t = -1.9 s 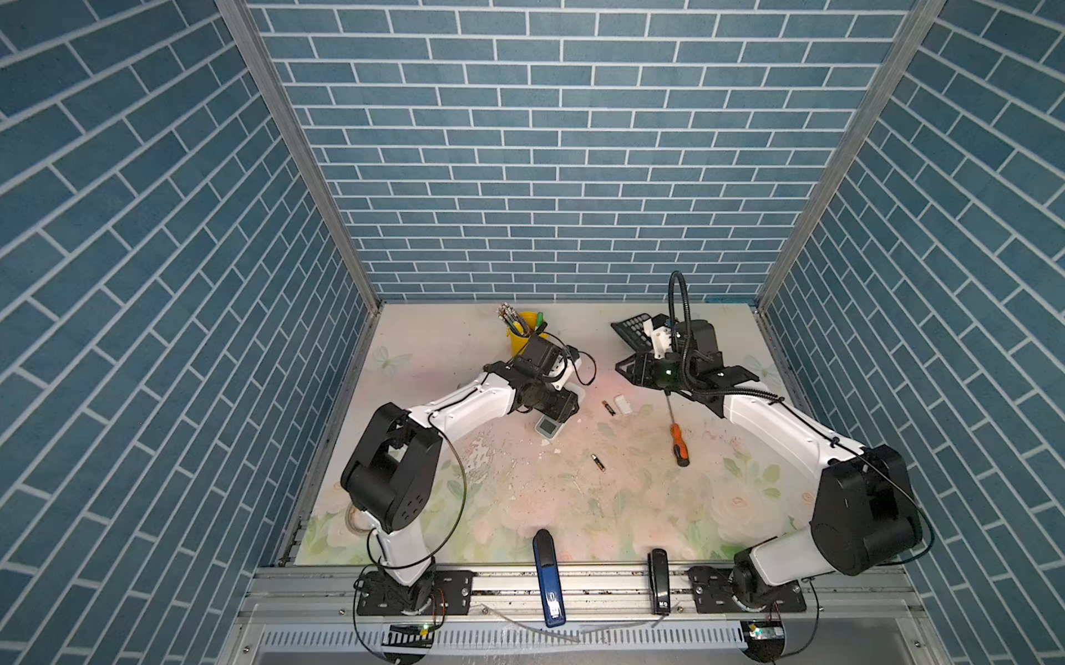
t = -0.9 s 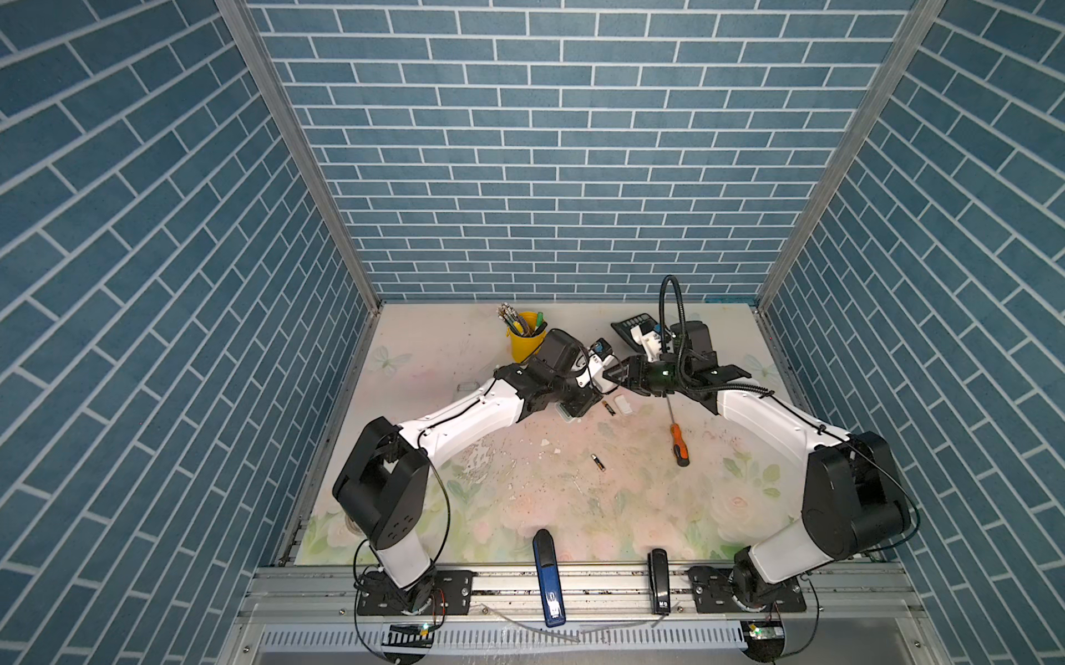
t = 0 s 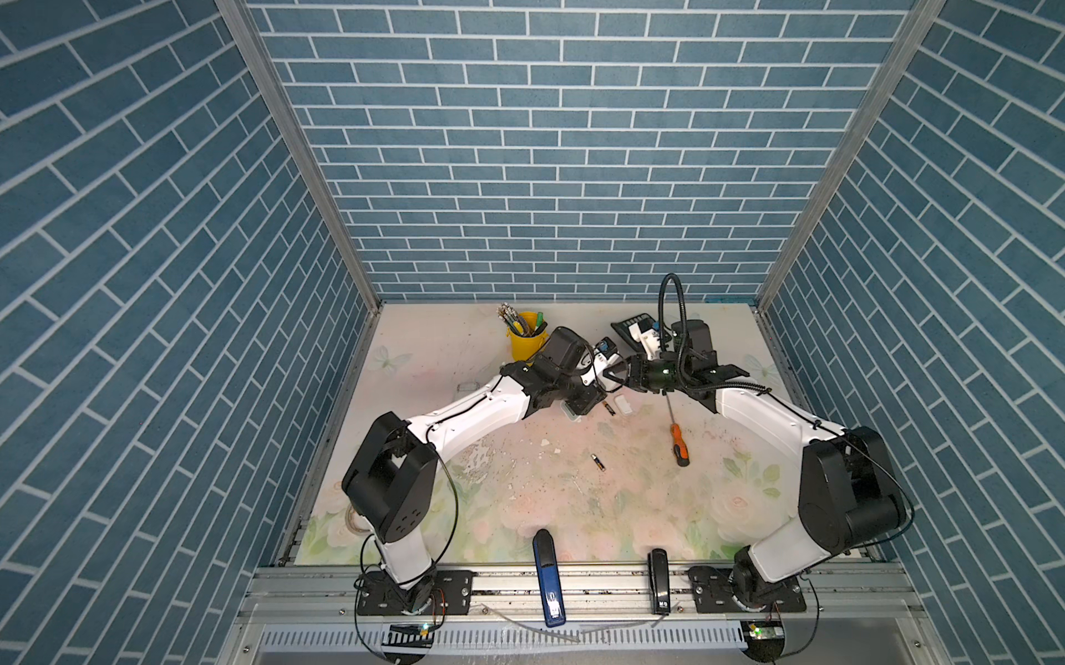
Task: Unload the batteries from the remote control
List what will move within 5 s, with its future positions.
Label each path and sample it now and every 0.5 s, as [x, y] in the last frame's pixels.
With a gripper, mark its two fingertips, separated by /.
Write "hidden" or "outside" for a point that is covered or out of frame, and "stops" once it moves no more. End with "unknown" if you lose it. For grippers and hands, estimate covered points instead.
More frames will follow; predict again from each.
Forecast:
white remote control: [592, 396] [592, 395] [593, 391] [601, 384] [604, 362] [599, 340] [597, 329] [596, 319] stops
robot's left gripper: [590, 378]/[605, 396] [588, 380]/[604, 397] [581, 372]/[601, 390] [549, 379]/[567, 377] [566, 366]/[576, 358] [572, 358]/[578, 351] [578, 340]/[580, 334] [583, 335]/[586, 330] stops
robot's right gripper: [603, 374]/[606, 375] [604, 374]/[607, 376] [606, 375]/[609, 376] [620, 365]/[623, 366] [624, 350]/[627, 351] [622, 322]/[624, 323] [622, 309]/[623, 310] stops

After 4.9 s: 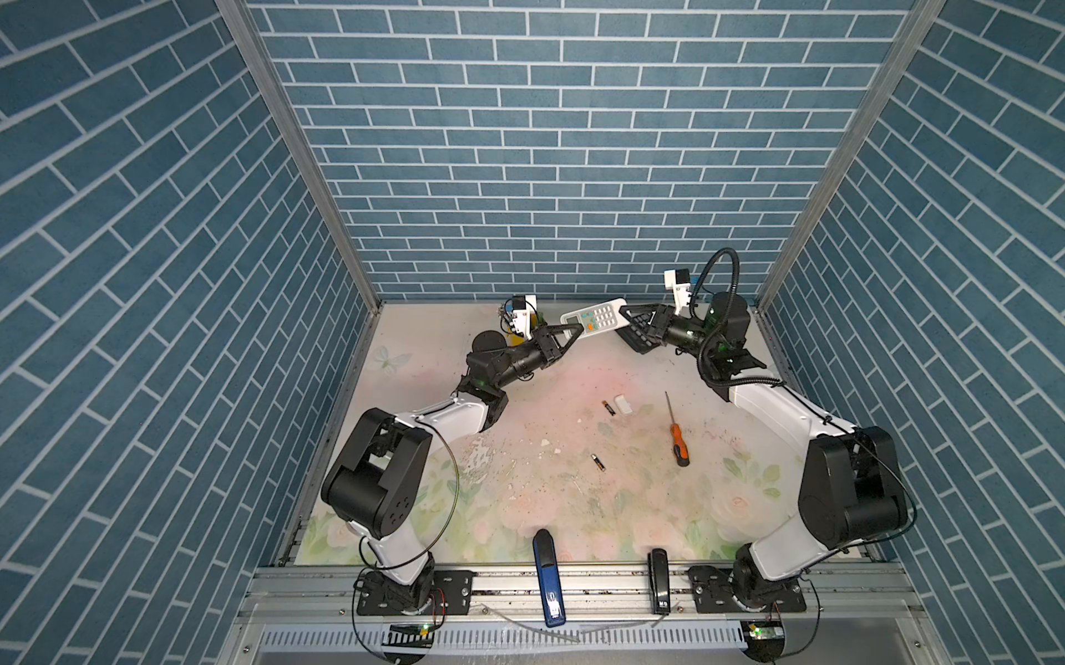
white remote control: [594, 319] [596, 323] [585, 352] [574, 381] [617, 362] [616, 349] [617, 352] [620, 354] [621, 354] [624, 350] [633, 336]
white battery cover: hidden hidden hidden hidden [617, 342] [616, 328] [617, 331] [618, 332] [621, 331] [624, 328] [636, 314]
robot's left gripper: [580, 329]/[582, 327] [580, 330]/[582, 329] [574, 329]/[578, 330] [580, 365]/[585, 370] [612, 370]/[614, 374] [612, 361]/[614, 365] [613, 364]/[615, 367] [616, 366]/[618, 370] [618, 364]/[620, 368] [618, 364]/[620, 368] [609, 358]/[620, 371]
robot's right gripper: [620, 310]/[621, 312] [618, 313]/[623, 319] [637, 327]/[648, 335] [646, 325]/[657, 339] [640, 321]/[649, 336] [636, 323]/[646, 337] [630, 320]/[638, 331] [616, 328]/[621, 335] [613, 329]/[617, 333] [614, 328]/[616, 332] [621, 311]/[622, 314]

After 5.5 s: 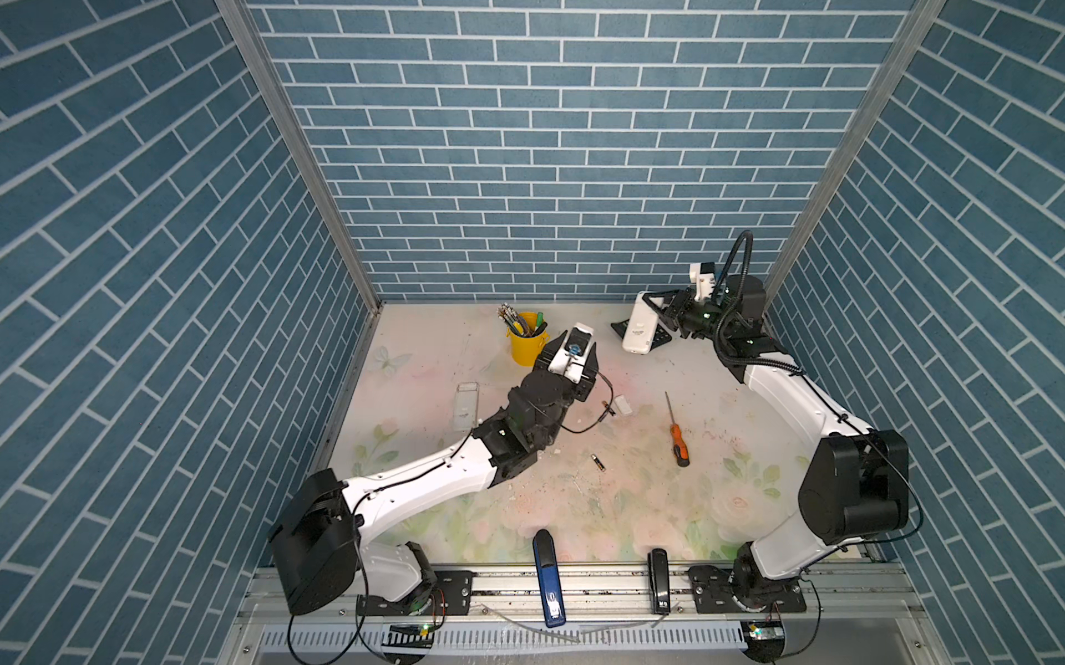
white remote control: [642, 323] [641, 321] [624, 311] [622, 307] [618, 301] [612, 301] [608, 300] [602, 299] [577, 314] [581, 334] [581, 364]
white battery cover: [647, 301] [649, 296] [636, 288] [634, 282] [631, 276] [625, 277] [621, 276] [617, 274] [591, 291] [602, 316] [606, 351]
robot's left gripper: [570, 333]/[595, 345] [582, 341]/[600, 341] [598, 336]/[608, 334] [598, 333]/[608, 331] [598, 333]/[608, 330] [604, 319]/[612, 317] [602, 309]/[604, 309] [595, 311]/[597, 310] [570, 324]/[572, 323] [571, 342]/[574, 341] [569, 370]/[572, 369]
robot's right gripper: [643, 296]/[645, 300] [647, 293]/[648, 296] [632, 285]/[632, 287] [628, 283]/[629, 285] [629, 275]/[629, 277] [621, 275]/[621, 277] [620, 273]/[620, 275] [615, 278]/[614, 283] [615, 301]/[620, 309] [620, 317]/[631, 315] [611, 339]/[621, 337]

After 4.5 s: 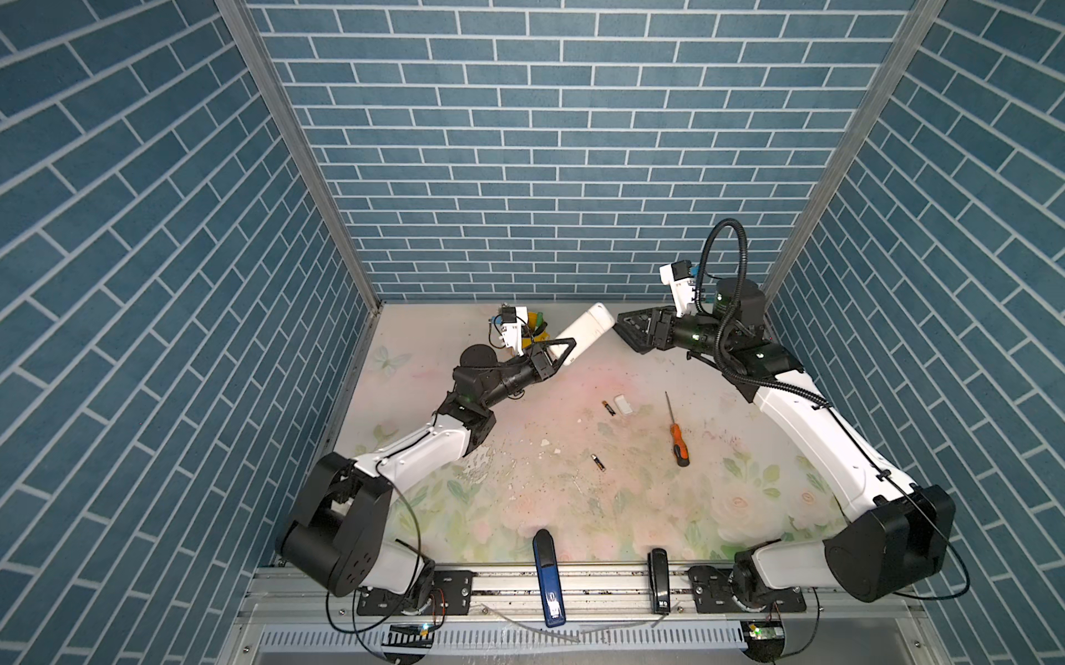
white remote control: [581, 334] [581, 364] [582, 368] [582, 366] [581, 367] [580, 370] [573, 376] [560, 390] [546, 419] [540, 438] [541, 442]
white battery cover: [602, 316] [606, 351] [607, 355] [607, 352] [607, 352] [609, 356] [614, 361] [620, 372] [624, 379] [633, 380] [639, 385]
robot's left gripper: [571, 342]/[574, 341] [569, 370]/[572, 369] [572, 372]/[574, 371] [573, 371]/[575, 370] [571, 373]/[573, 372] [569, 375]/[571, 374] [565, 377]/[567, 376] [550, 396]/[552, 395] [539, 421]/[542, 419] [535, 443]/[539, 441] [536, 446]/[539, 444]
robot's right gripper: [620, 317]/[631, 315] [611, 339]/[621, 337] [606, 345]/[614, 344] [603, 352]/[608, 351] [603, 353]/[607, 352] [602, 354]/[607, 353] [604, 357]/[605, 357] [612, 361]/[613, 361] [613, 389]/[615, 389] [630, 373]/[632, 373] [636, 381]/[639, 381]

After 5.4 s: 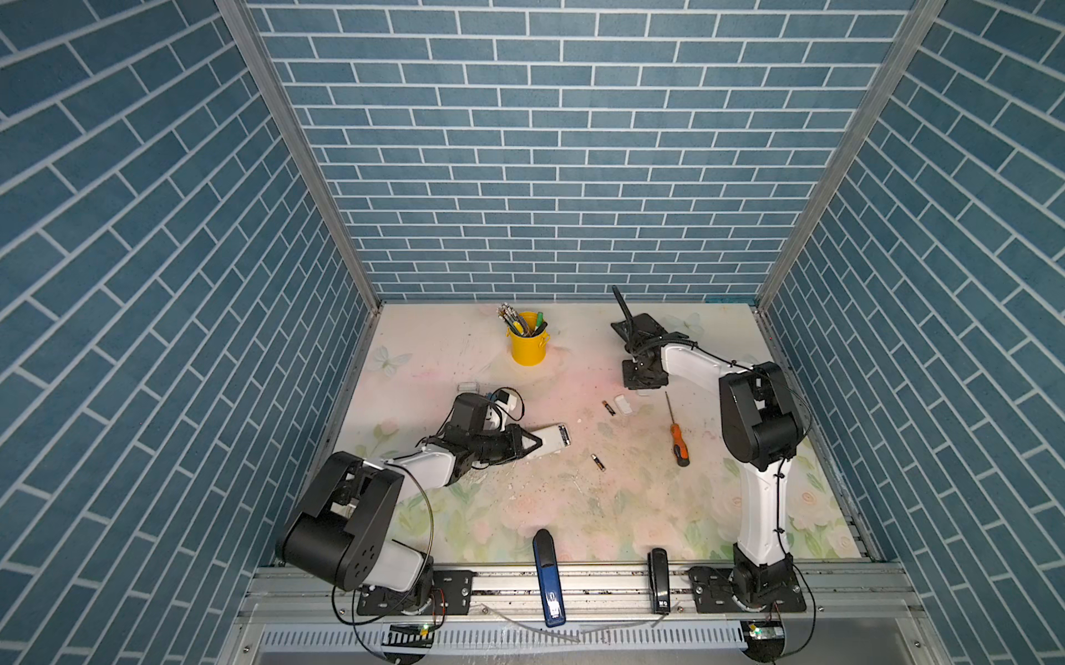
orange-handled screwdriver: [676, 432] [676, 432] [676, 432] [676, 432] [676, 432] [676, 432] [676, 432] [663, 423] [627, 401] [619, 397] [619, 394]
robot's left gripper: [537, 445]/[540, 443] [531, 452]/[539, 449] [524, 456]/[536, 452] [518, 452]/[532, 447] [497, 459]/[514, 453] [491, 448]/[509, 442] [501, 424]/[517, 419] [533, 399]/[548, 394] [599, 386]/[611, 382] [618, 389]/[628, 385] [623, 389]/[628, 387]
robot's right gripper: [631, 383]/[643, 382] [629, 381]/[642, 380] [630, 377]/[644, 377] [633, 379]/[648, 378] [650, 390]/[669, 391] [670, 432]/[693, 435] [671, 449]/[685, 452] [663, 443]/[675, 445] [627, 423]/[638, 422] [618, 418]/[628, 416] [616, 416]/[627, 414]

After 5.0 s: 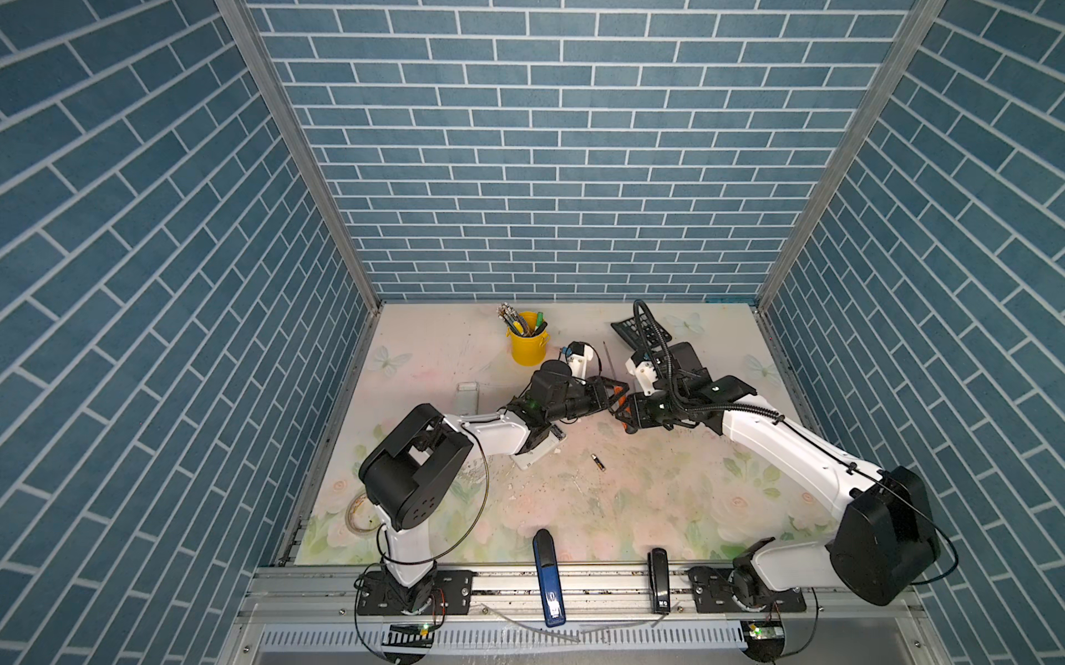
orange-handled screwdriver: [619, 394] [613, 356] [612, 338] [612, 336] [614, 337] [611, 342] [611, 352] [618, 366] [637, 381] [619, 419] [621, 419]
robot's left gripper: [623, 389]/[628, 387] [609, 355]/[612, 351] [609, 328]/[611, 324] [609, 327]/[611, 323] [616, 333]/[617, 329] [615, 340]/[616, 336] [615, 345]/[616, 340] [605, 368]/[608, 361] [562, 402]/[572, 396] [539, 436]/[557, 440] [518, 449]/[548, 463]
robot's right gripper: [616, 416]/[627, 414] [612, 394]/[628, 393] [607, 361]/[621, 360] [606, 352]/[615, 351] [604, 348]/[616, 347] [606, 350]/[617, 349] [609, 354]/[616, 352] [624, 364]/[632, 362] [636, 388]/[645, 386] [619, 425]/[628, 421] [620, 427]/[629, 422]

